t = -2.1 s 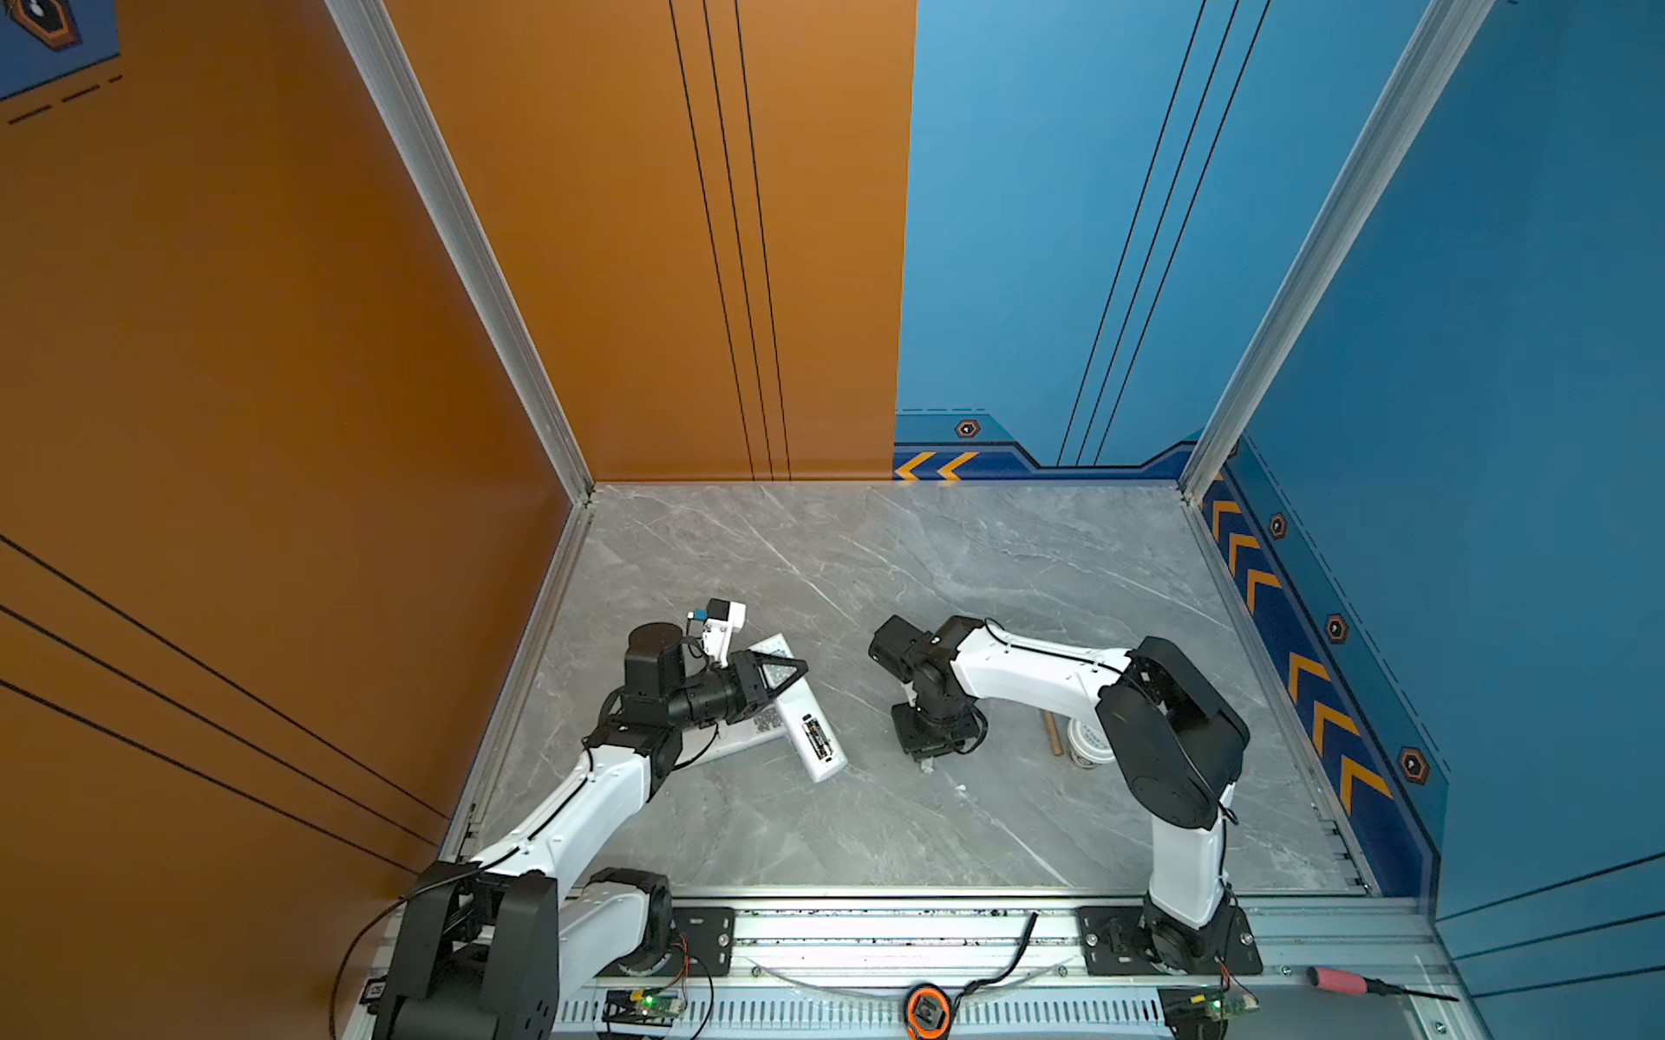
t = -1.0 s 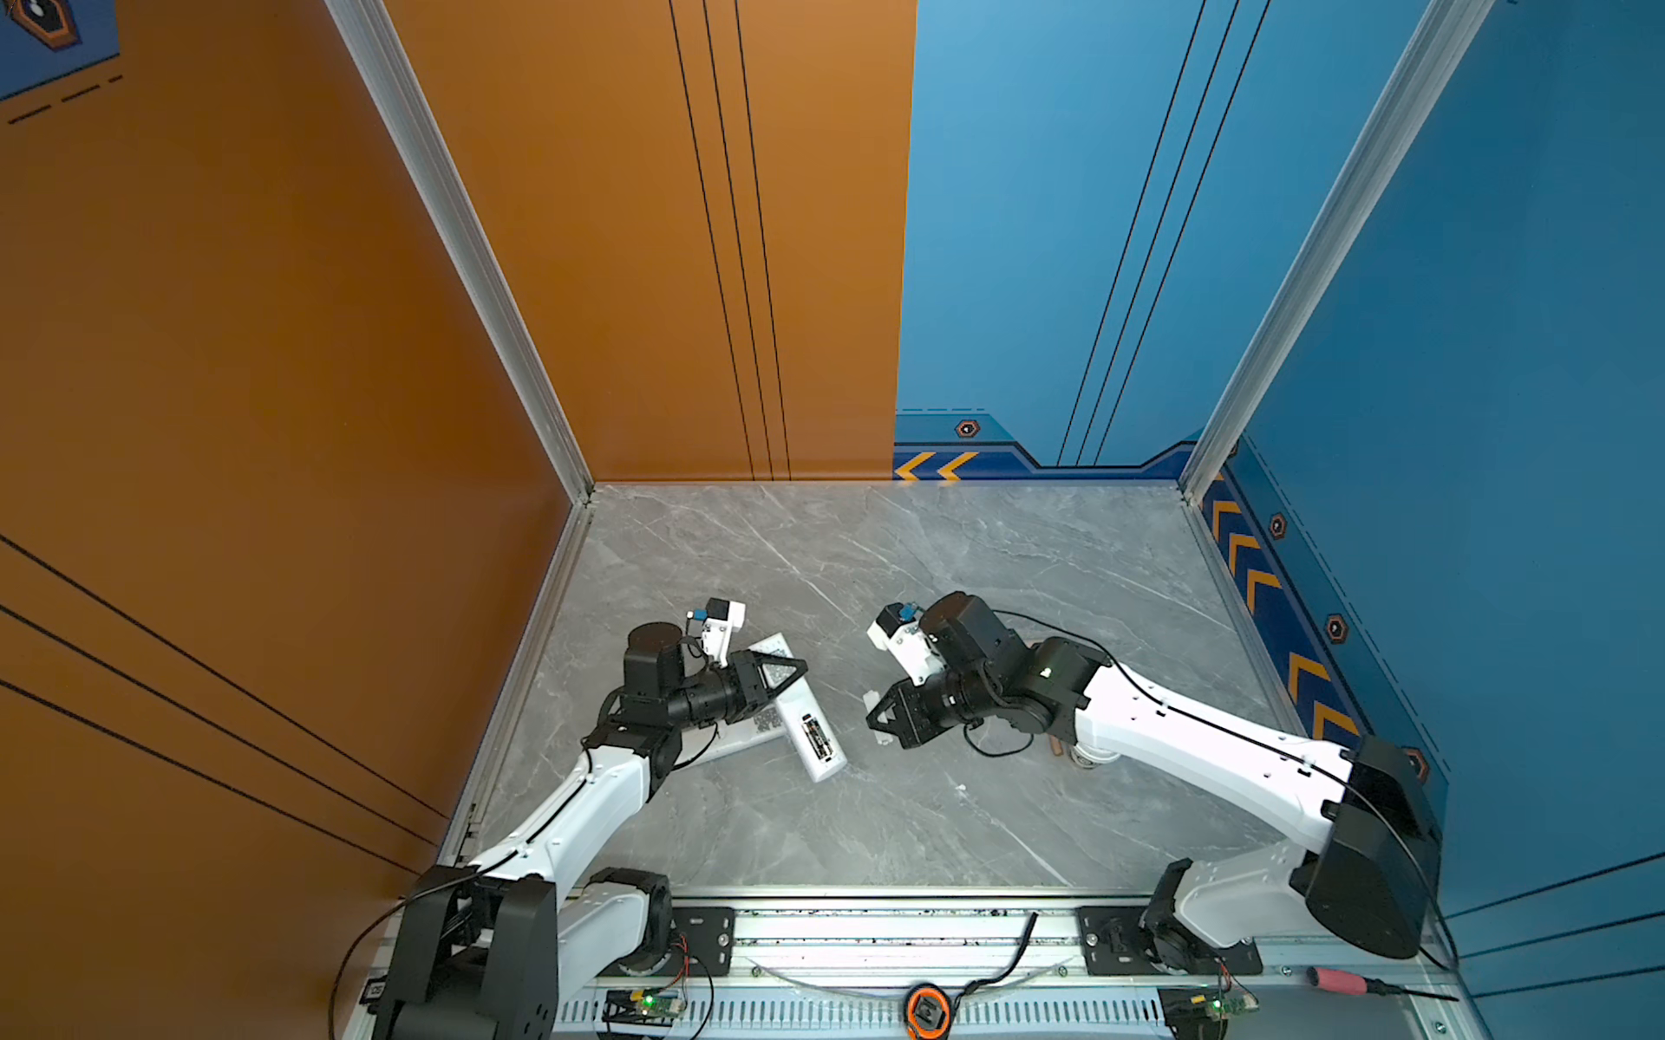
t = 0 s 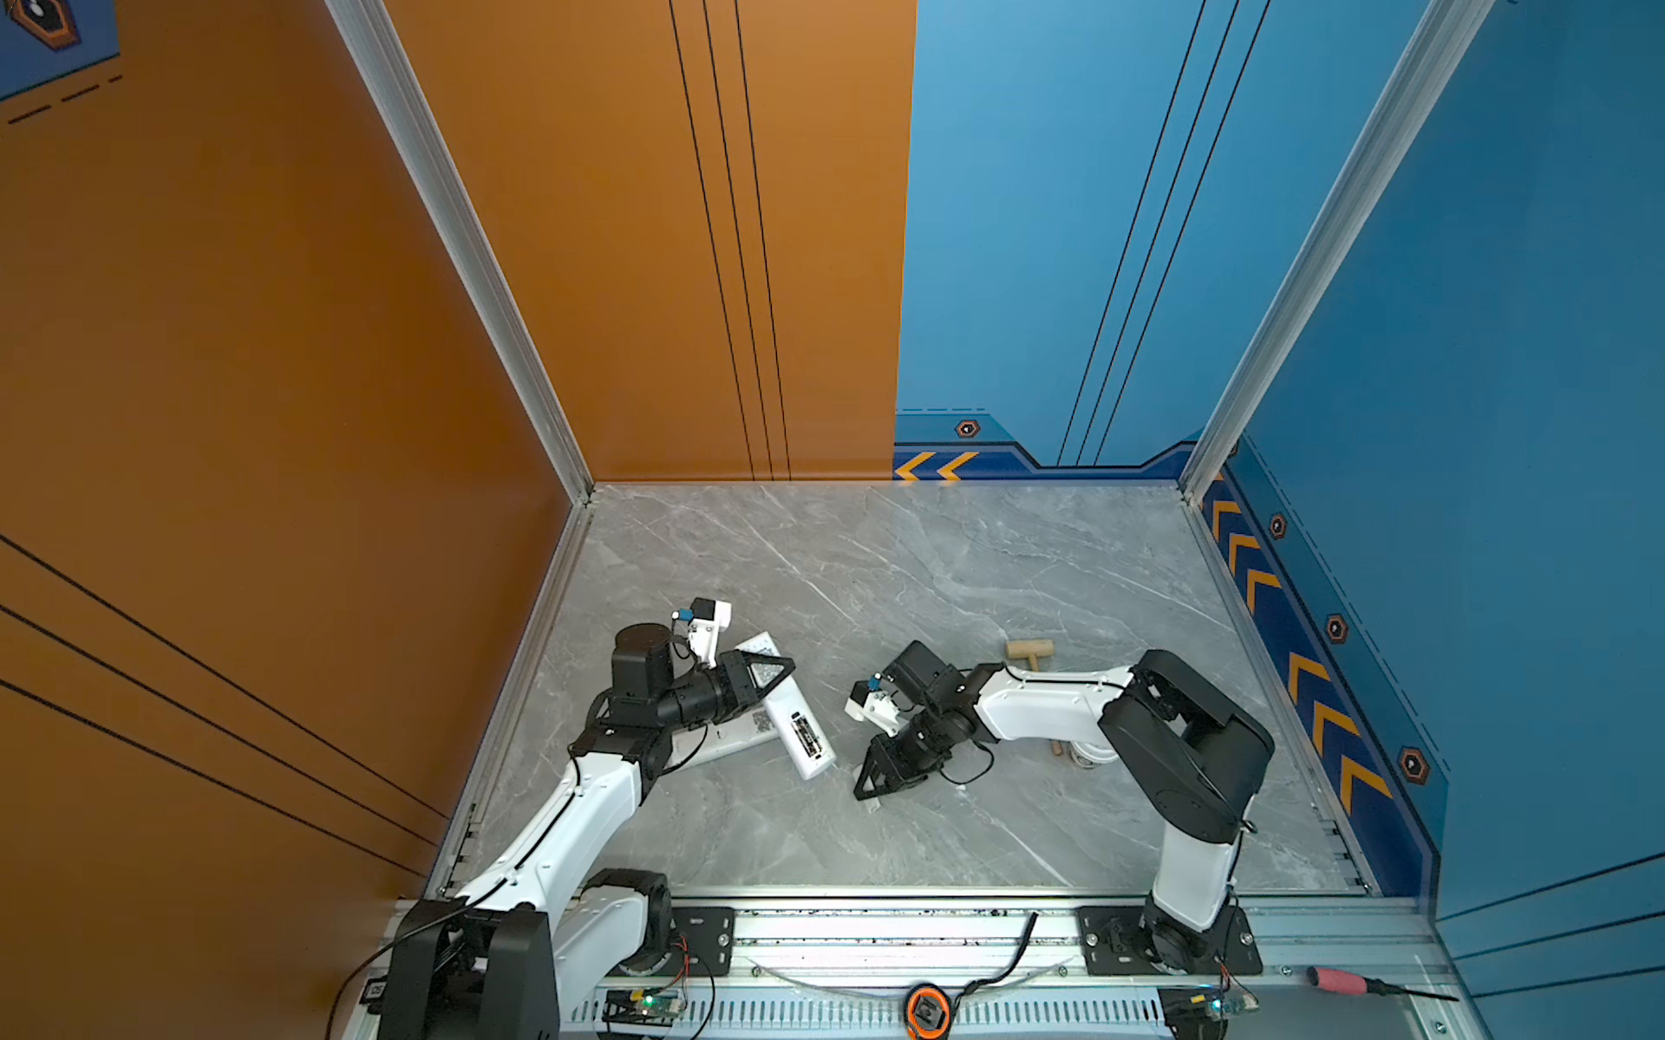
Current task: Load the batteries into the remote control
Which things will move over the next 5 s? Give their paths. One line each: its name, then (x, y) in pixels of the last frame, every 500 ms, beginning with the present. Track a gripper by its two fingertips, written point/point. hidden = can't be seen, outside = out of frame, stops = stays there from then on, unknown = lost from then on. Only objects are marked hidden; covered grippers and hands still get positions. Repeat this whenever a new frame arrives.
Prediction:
small white battery cover: (874, 788) (874, 788) (872, 780) (869, 771) (870, 772) (871, 775) (868, 774) (865, 772) (861, 762) (858, 749) (857, 749)
robot's right gripper: (859, 794)/(867, 792) (869, 779)/(890, 768) (863, 808)/(895, 783) (876, 805)/(908, 783) (902, 802)/(933, 781) (895, 815)/(925, 793) (869, 830)/(899, 811) (864, 819)/(894, 802) (859, 777)/(889, 764) (849, 748)/(878, 735) (847, 741)/(873, 727)

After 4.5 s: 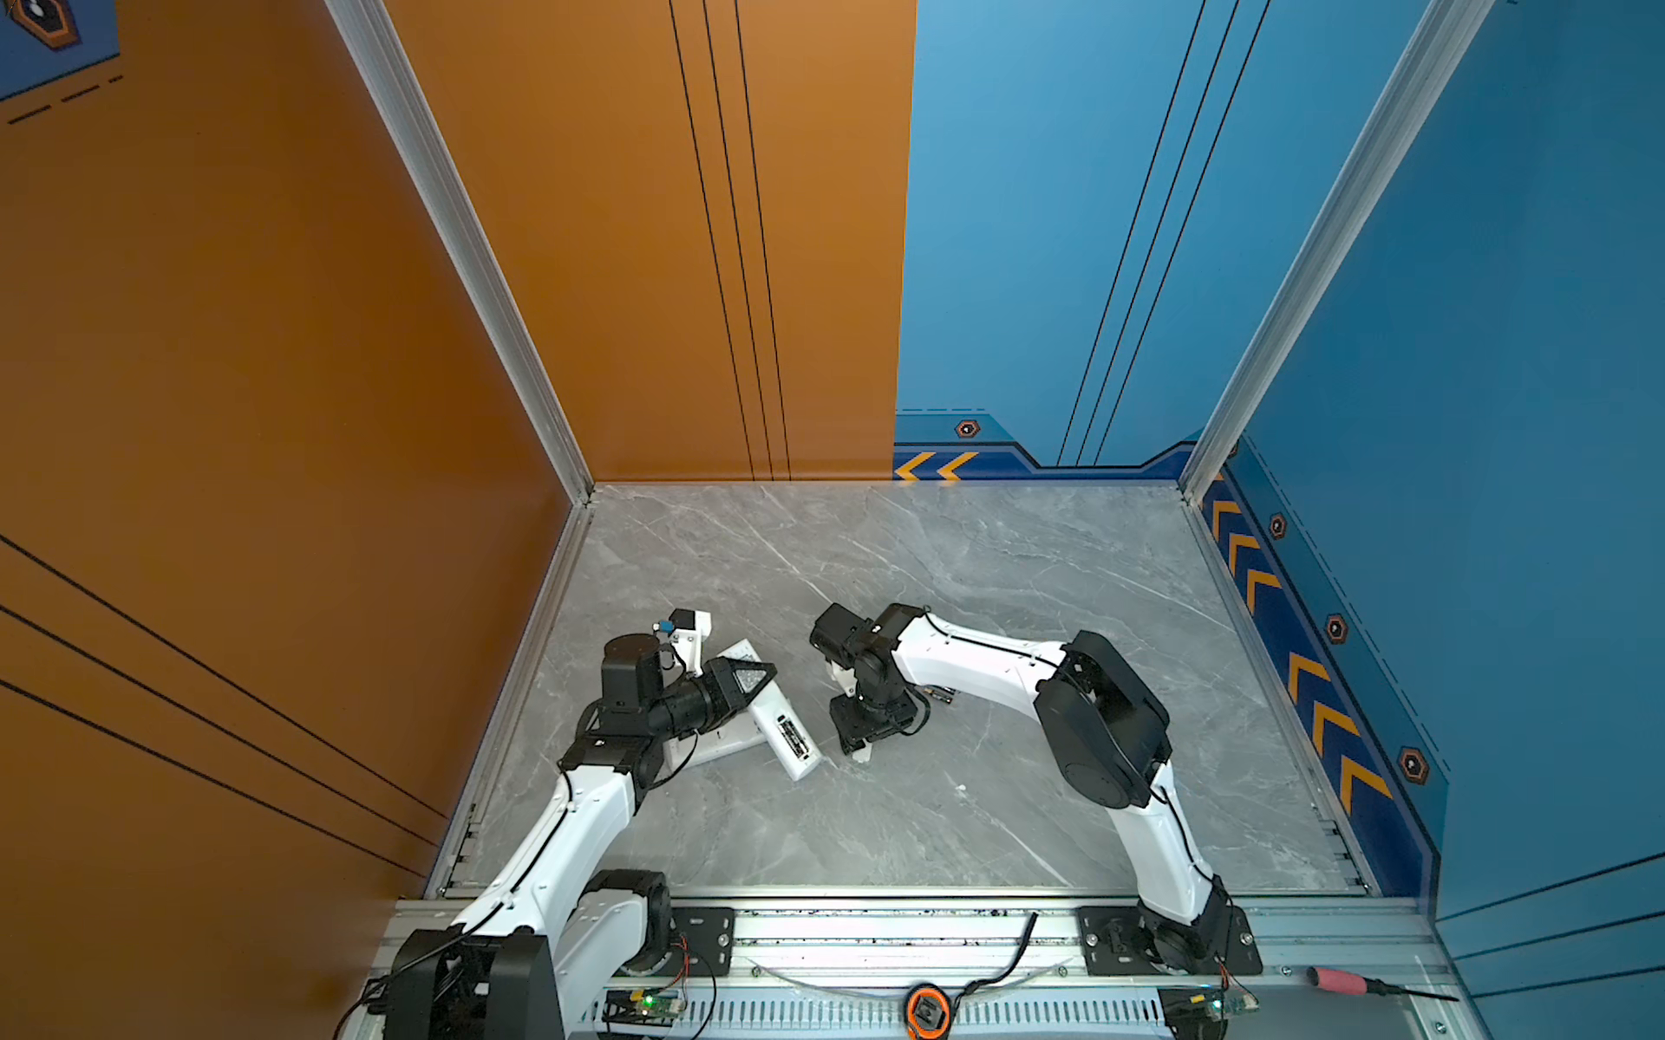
small white battery cover: (858, 749) (857, 749) (858, 748) (866, 746) (869, 746) (869, 744) (866, 743) (849, 738) (832, 733) (821, 730) (818, 729)
robot's left gripper: (768, 675)/(773, 670) (767, 674)/(772, 670) (767, 673)/(772, 669) (766, 676)/(771, 672) (766, 676)/(771, 671) (766, 675)/(771, 671) (766, 675)/(771, 671) (774, 676)/(779, 672) (789, 655)/(793, 651) stops
robot's right gripper: (849, 748)/(878, 735) (847, 741)/(873, 727) (847, 739)/(867, 726) (857, 739)/(873, 729) (855, 738)/(876, 726) (855, 733)/(873, 724) (856, 730)/(869, 723) (869, 729)/(880, 723) (810, 688)/(823, 681) stops

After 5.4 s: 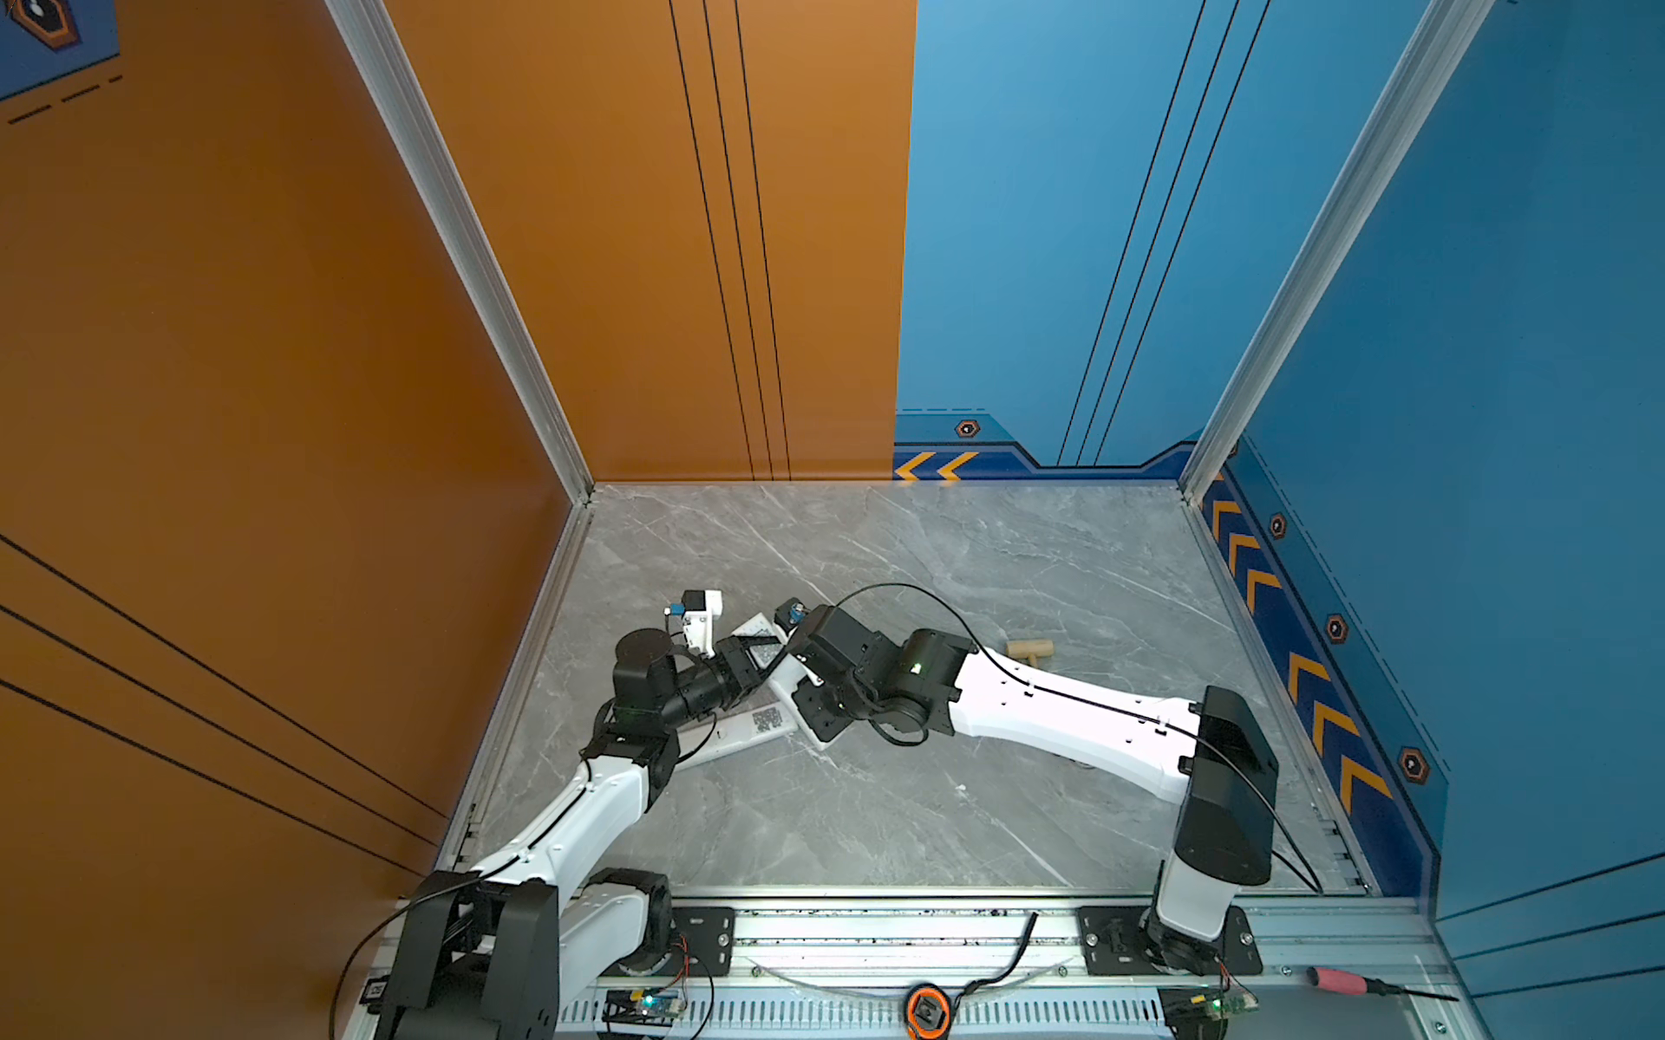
white remote control with battery compartment: (788, 684) (783, 681) (775, 676) (780, 678) (787, 684) (794, 686) (793, 686) (791, 686) (797, 682) (813, 658) (822, 632)
robot's left gripper: (788, 646)/(792, 642) (782, 644)/(785, 640) (777, 641)/(779, 637) (780, 641)/(782, 637) (789, 646)/(790, 642) (793, 649)/(795, 645) (793, 649)/(795, 645) (793, 648)/(795, 645) (791, 652)/(793, 648) (822, 613)/(833, 611) (819, 575)/(828, 579)
robot's right gripper: (805, 696)/(815, 688) (801, 693)/(812, 685) (791, 699)/(811, 684) (793, 708)/(828, 681) (820, 682)/(842, 662) (821, 703)/(831, 692) (817, 708)/(823, 700) (817, 710)/(822, 705) (826, 705)/(835, 697) (922, 654)/(966, 643) (979, 652)/(1025, 651)

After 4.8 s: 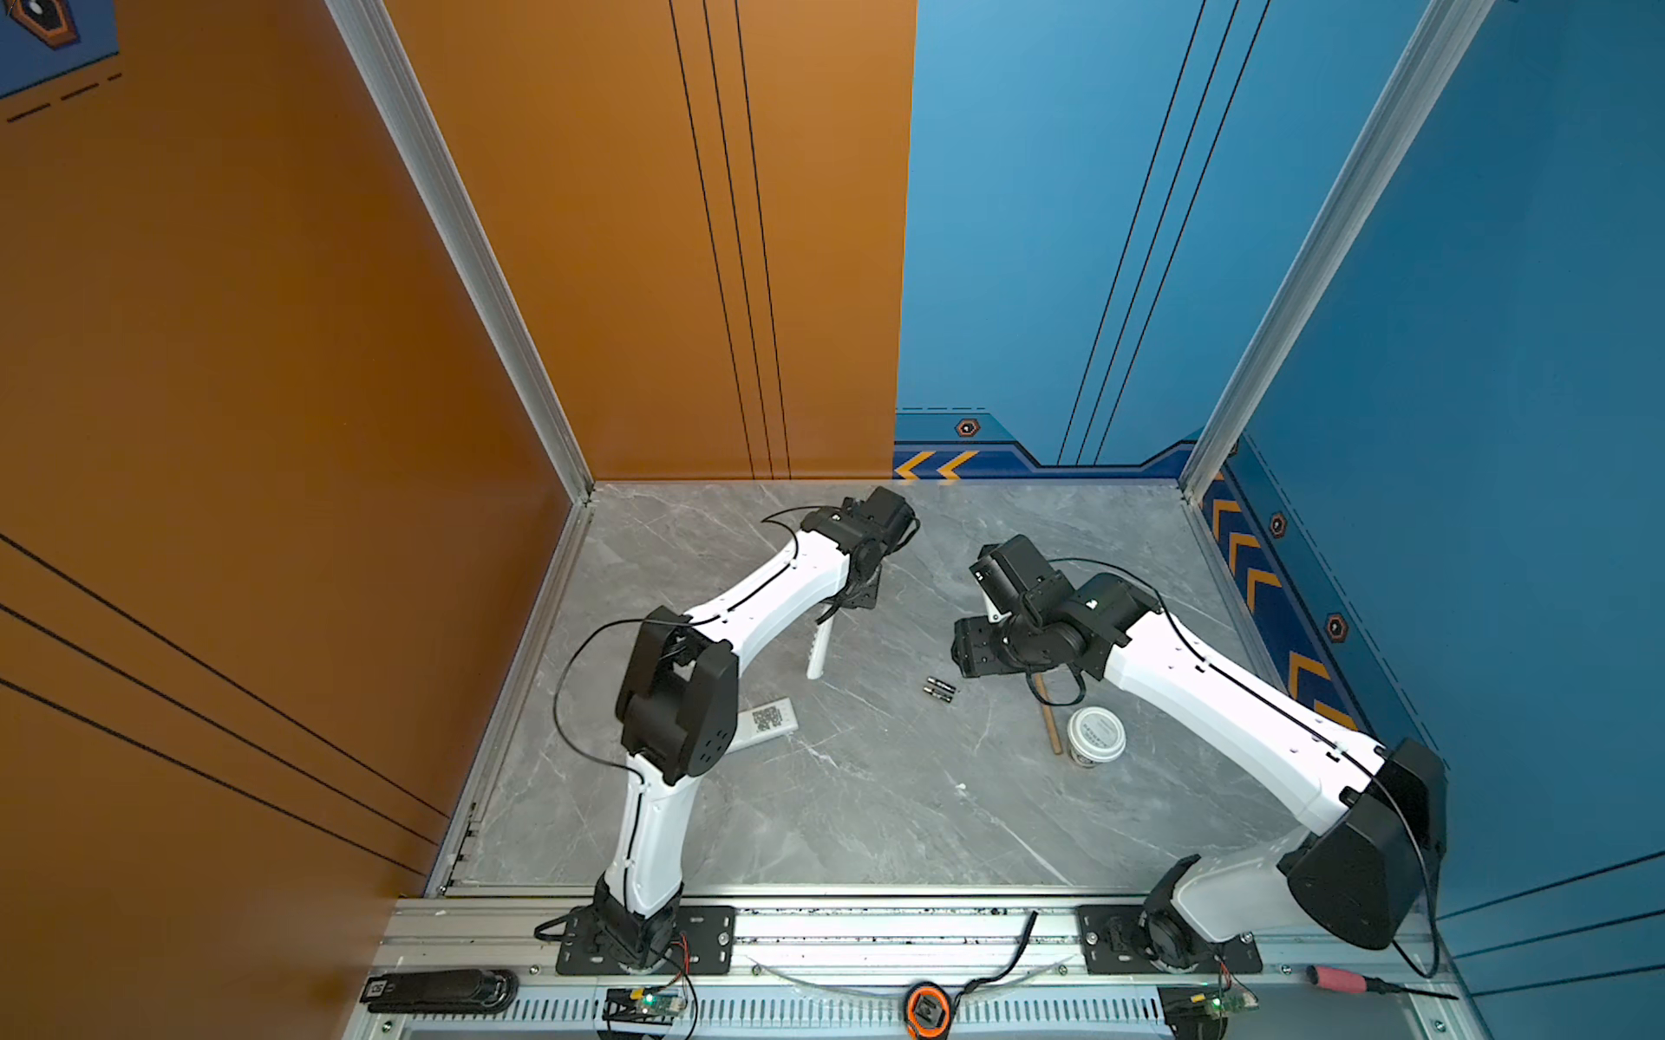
white remote control with label: (731, 736) (731, 736) (731, 736) (731, 736) (731, 736) (728, 738) (732, 747) (733, 752) (732, 753) (760, 757) (807, 761)
robot's left gripper: (825, 588)/(835, 590) (824, 574)/(832, 578) (827, 585)/(869, 599) (759, 633)/(820, 634) (737, 699)/(800, 703) (736, 715)/(794, 731) (765, 708)/(780, 716) (767, 692)/(821, 704) (737, 712)/(796, 721) (748, 730)/(780, 738) (793, 732)/(823, 738)
robot's right gripper: (957, 654)/(1003, 650) (987, 648)/(1033, 649) (987, 644)/(1031, 645) (870, 685)/(911, 651) (845, 684)/(883, 650) (874, 662)/(916, 637) (879, 659)/(921, 637) (917, 677)/(964, 664) (921, 671)/(968, 659) (926, 664)/(974, 653) (954, 664)/(1004, 660)

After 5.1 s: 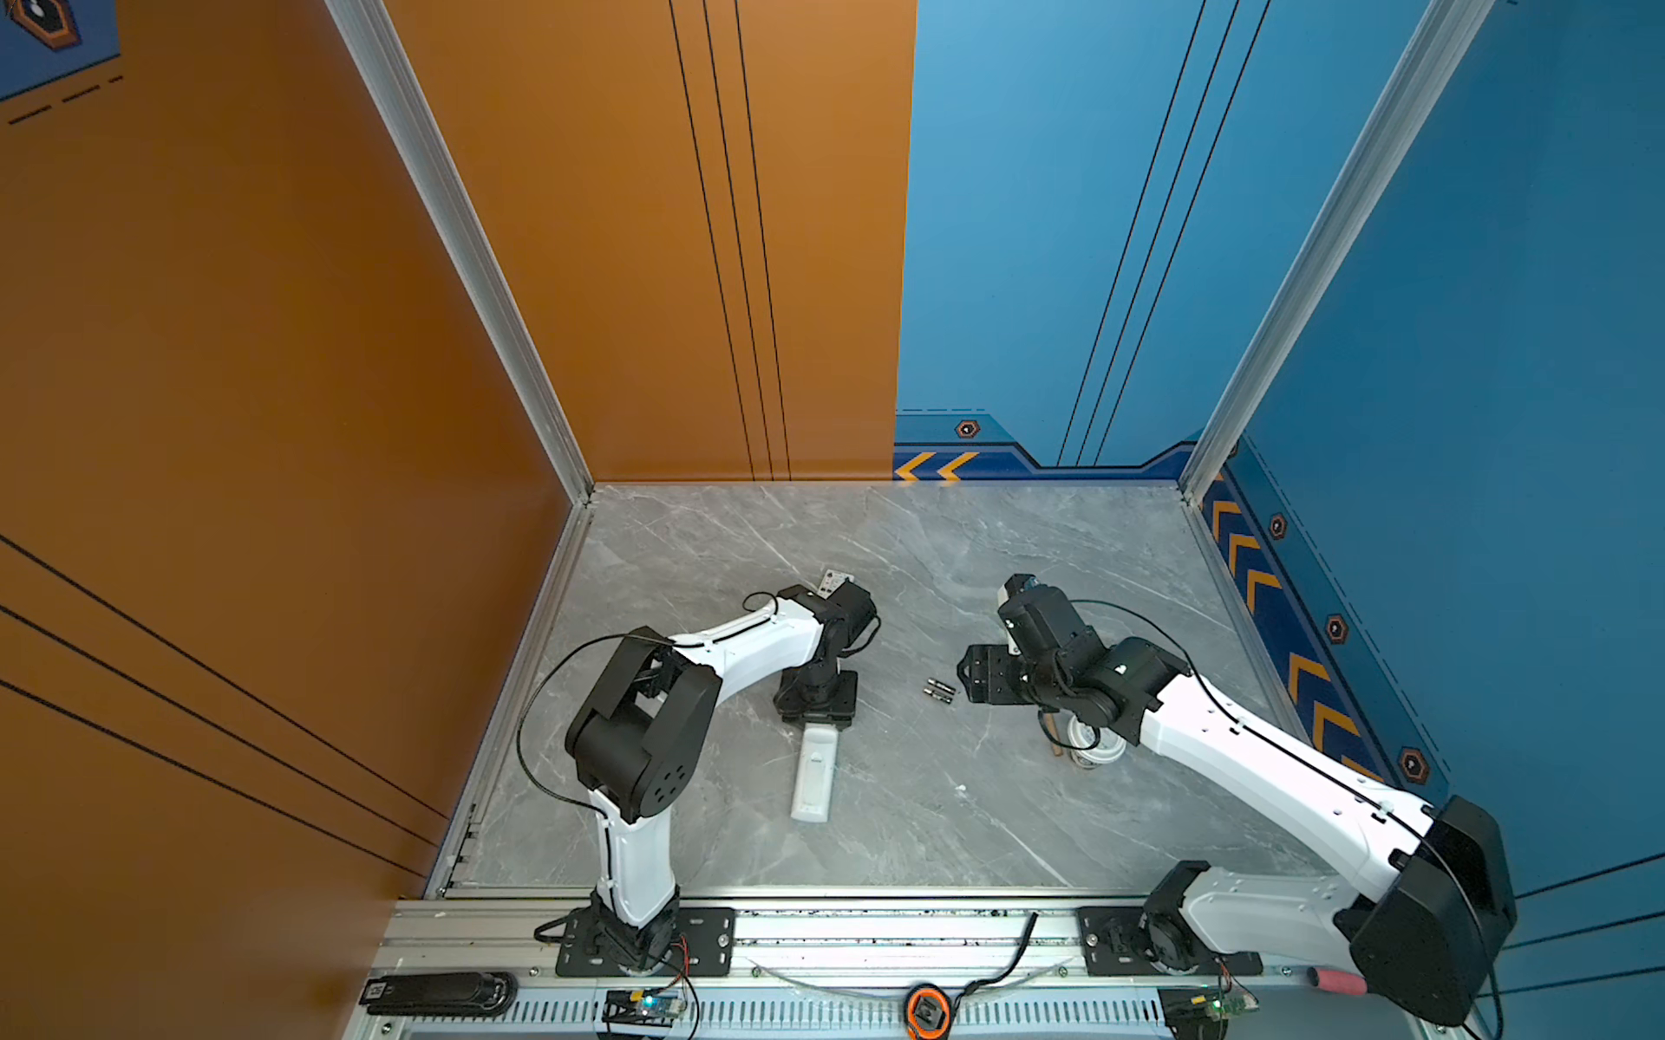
white remote control with label: (817, 762) (843, 744) (843, 744) (852, 740) (861, 736) (865, 720) (863, 686) (861, 653) stops
robot's left gripper: (807, 725)/(838, 727) (810, 718)/(865, 698) (729, 703)/(783, 668) (722, 711)/(779, 680) (758, 699)/(811, 676) (783, 683)/(831, 662) (845, 635)/(880, 614) (870, 610)/(876, 606) (865, 591)/(873, 588) stops
robot's right gripper: (962, 670)/(1014, 670) (906, 712)/(963, 703) (824, 748)/(878, 729) (827, 771)/(874, 751) (855, 767)/(880, 757) (877, 753)/(901, 742) (858, 689)/(881, 680) (857, 684)/(888, 675) (903, 617)/(952, 653) (878, 629)/(921, 673) (872, 637)/(914, 672)

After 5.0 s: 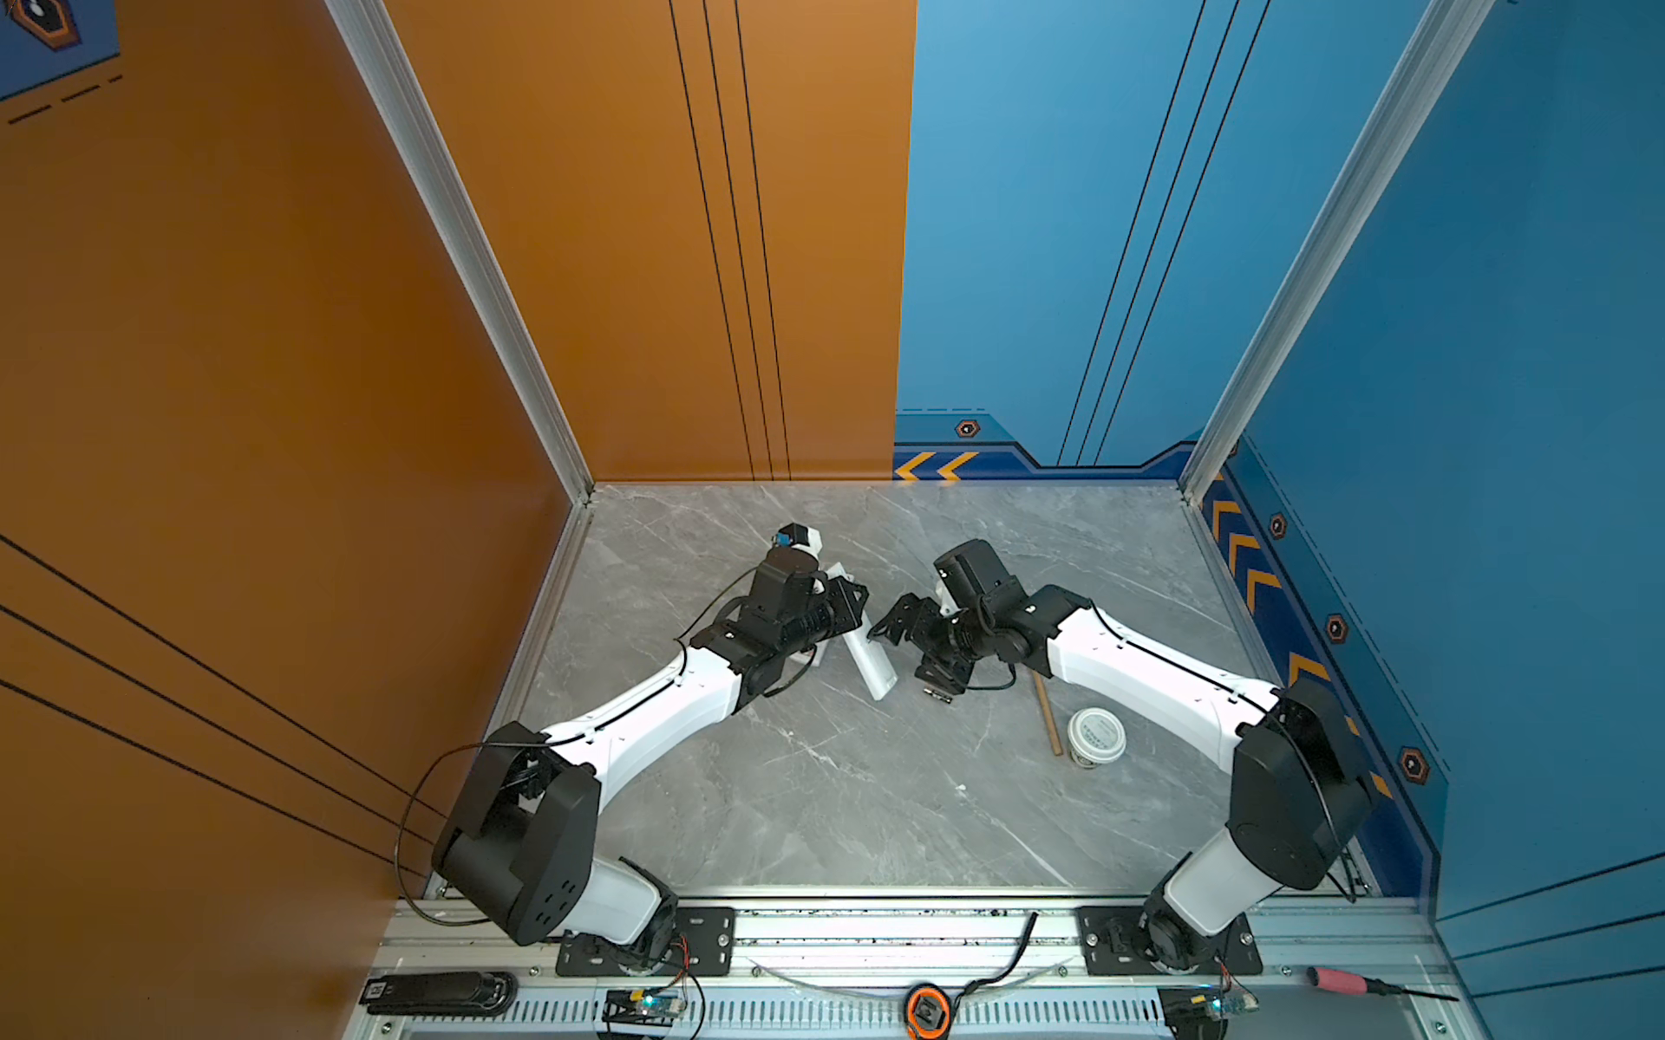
robot's right gripper: (872, 637)/(914, 672) (873, 651)/(911, 670) (890, 667)/(916, 677) (879, 634)/(923, 666) (875, 632)/(912, 671) (870, 632)/(905, 668) (868, 633)/(904, 668) (867, 643)/(901, 669) (872, 653)/(901, 671) (878, 660)/(901, 672) (888, 670)/(912, 680)

